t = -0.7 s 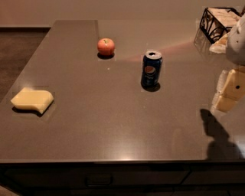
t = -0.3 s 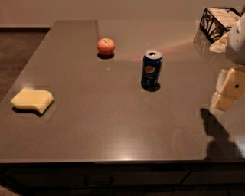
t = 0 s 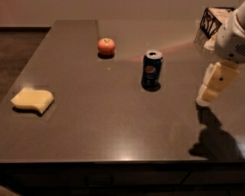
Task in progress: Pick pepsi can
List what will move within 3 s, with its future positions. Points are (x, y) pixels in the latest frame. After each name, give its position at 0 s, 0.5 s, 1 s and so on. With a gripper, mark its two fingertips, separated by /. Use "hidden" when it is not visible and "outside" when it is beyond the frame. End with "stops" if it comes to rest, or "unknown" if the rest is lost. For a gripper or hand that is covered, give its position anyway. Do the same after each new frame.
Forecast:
blue Pepsi can: (152, 69) (152, 69) (152, 69) (152, 69) (152, 69) (152, 65) (151, 52)
robot gripper: (201, 103)/(206, 81) (178, 85)/(191, 65) (158, 73)/(175, 55) (147, 75)/(165, 56) (144, 73)/(158, 57) (145, 66)/(154, 54) (145, 54)/(154, 42)

